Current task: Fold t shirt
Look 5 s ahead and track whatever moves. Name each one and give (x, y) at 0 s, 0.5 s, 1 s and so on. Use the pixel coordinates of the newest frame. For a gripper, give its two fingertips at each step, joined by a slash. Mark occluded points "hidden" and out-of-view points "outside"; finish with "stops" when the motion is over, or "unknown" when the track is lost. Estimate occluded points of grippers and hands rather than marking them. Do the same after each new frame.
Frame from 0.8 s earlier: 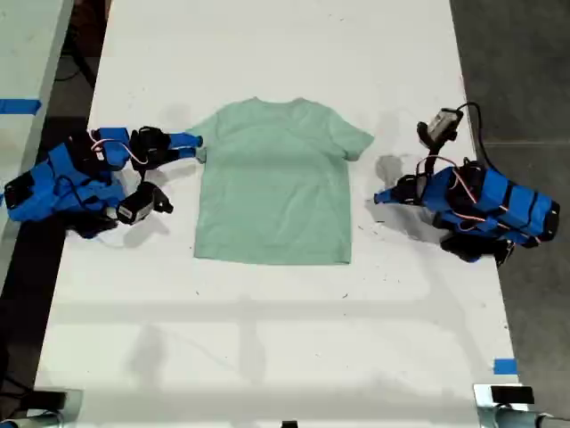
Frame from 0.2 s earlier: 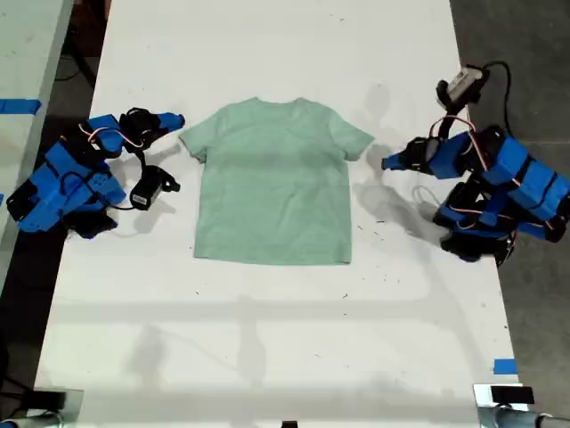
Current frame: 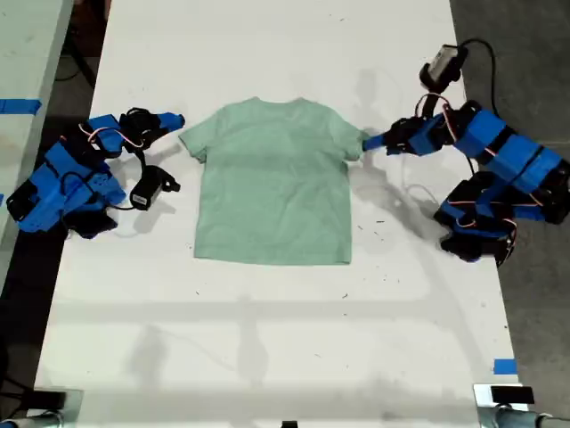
robot's right gripper: (388, 149)/(373, 144) (376, 132)/(359, 127) (366, 135)/(364, 135) (309, 144)/(307, 144) (290, 162)/(272, 166) (363, 159)/(362, 159) (385, 183)/(384, 183) (393, 187)/(392, 187) stops

